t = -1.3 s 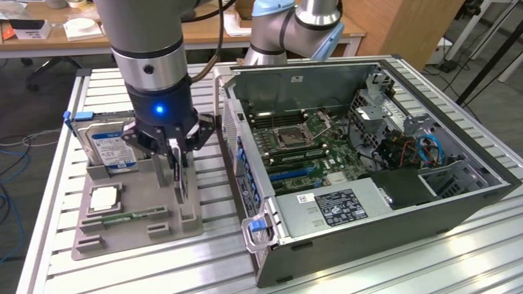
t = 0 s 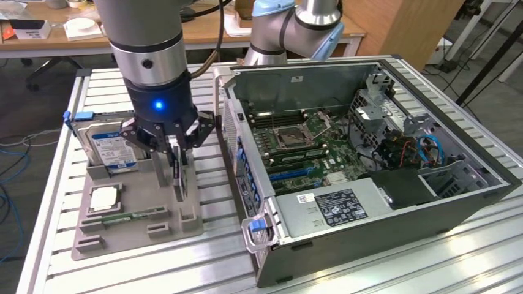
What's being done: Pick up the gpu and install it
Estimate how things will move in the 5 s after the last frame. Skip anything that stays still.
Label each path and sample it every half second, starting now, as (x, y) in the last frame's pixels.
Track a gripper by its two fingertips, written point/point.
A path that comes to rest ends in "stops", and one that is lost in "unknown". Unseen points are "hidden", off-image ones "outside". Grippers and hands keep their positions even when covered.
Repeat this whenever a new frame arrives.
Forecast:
gripper: (184, 162)/(174, 163) (184, 161)/(174, 162) (184, 160)/(174, 161) (183, 159)/(173, 160) (183, 158)/(173, 159) (183, 157)/(173, 158) (183, 156)/(173, 157) (183, 155)/(173, 156) stops

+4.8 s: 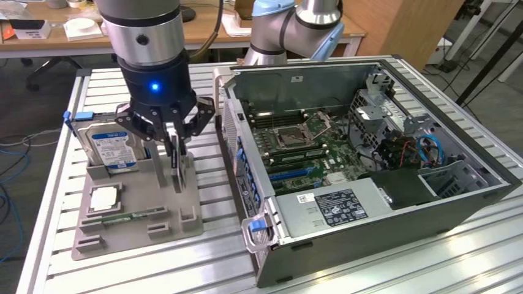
graphics card: (177, 158) (177, 157) (177, 156) (176, 154) (176, 152) (176, 150) (176, 147) (175, 145) (175, 143) (174, 141) (174, 139)
gripper: (182, 152)/(172, 153) (182, 150)/(172, 151) (182, 149)/(171, 150) (181, 147)/(171, 148) (181, 145)/(170, 146) (181, 142)/(170, 144) (180, 140)/(170, 142) (180, 138)/(169, 140) (180, 136)/(169, 137) (180, 134)/(168, 135) (179, 132)/(168, 133)

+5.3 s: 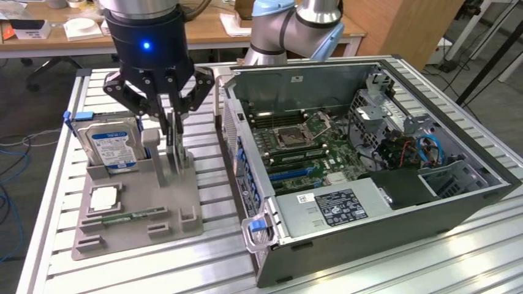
graphics card: (173, 138) (173, 135) (173, 132) (172, 129) (172, 126) (172, 124) (172, 121) (170, 117) (170, 113) stops
gripper: (179, 130)/(168, 132) (179, 128)/(167, 129) (178, 125)/(167, 126) (178, 122)/(166, 123) (177, 120)/(166, 121) (177, 117)/(165, 118) (176, 115)/(165, 116) (176, 110)/(164, 111) (175, 105)/(163, 106) stops

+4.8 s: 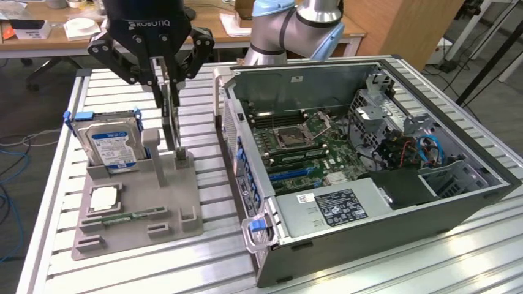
graphics card: (169, 110) (170, 110) (173, 110) (177, 109) (180, 109) (183, 108) (186, 107) (189, 107) (192, 106) (195, 106) (198, 105)
gripper: (175, 104)/(162, 105) (176, 103)/(163, 105) (179, 103)/(167, 104) (183, 103)/(171, 104) (186, 103)/(174, 104) (189, 102)/(177, 103) (192, 102)/(180, 103) (195, 102)/(183, 103) (198, 101)/(186, 103) (201, 101)/(189, 102) (204, 101)/(192, 102)

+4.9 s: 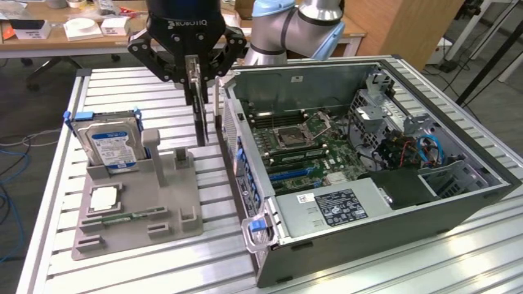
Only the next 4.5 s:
graphics card: (198, 105) (201, 105) (203, 104) (205, 104) (206, 103) (206, 103) (206, 102) stops

